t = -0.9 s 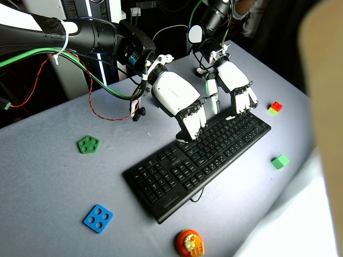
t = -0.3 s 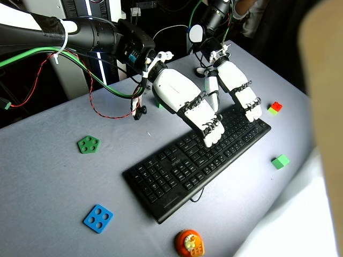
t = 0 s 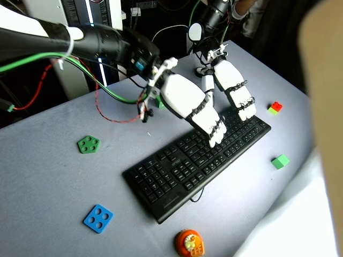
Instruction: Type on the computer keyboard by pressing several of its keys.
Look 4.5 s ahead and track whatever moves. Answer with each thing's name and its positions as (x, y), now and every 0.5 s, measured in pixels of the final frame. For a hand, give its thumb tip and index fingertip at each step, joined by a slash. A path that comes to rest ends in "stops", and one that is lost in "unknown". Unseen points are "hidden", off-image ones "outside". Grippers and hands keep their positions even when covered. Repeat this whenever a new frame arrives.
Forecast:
left white robot hand: (190, 123)/(224, 132) (193, 126)/(218, 136) (194, 128)/(215, 137) (194, 128)/(215, 136) (192, 129)/(215, 138) (191, 126)/(217, 138) (189, 119)/(218, 133) (188, 113)/(217, 127) stops
right white robot hand: (210, 109)/(243, 119) (207, 110)/(233, 123) (207, 111)/(229, 125) (207, 111)/(229, 125) (208, 112)/(231, 125) (210, 115)/(235, 127) (211, 116)/(241, 129) (211, 115)/(246, 129) (215, 113)/(248, 128) (232, 106)/(266, 120)

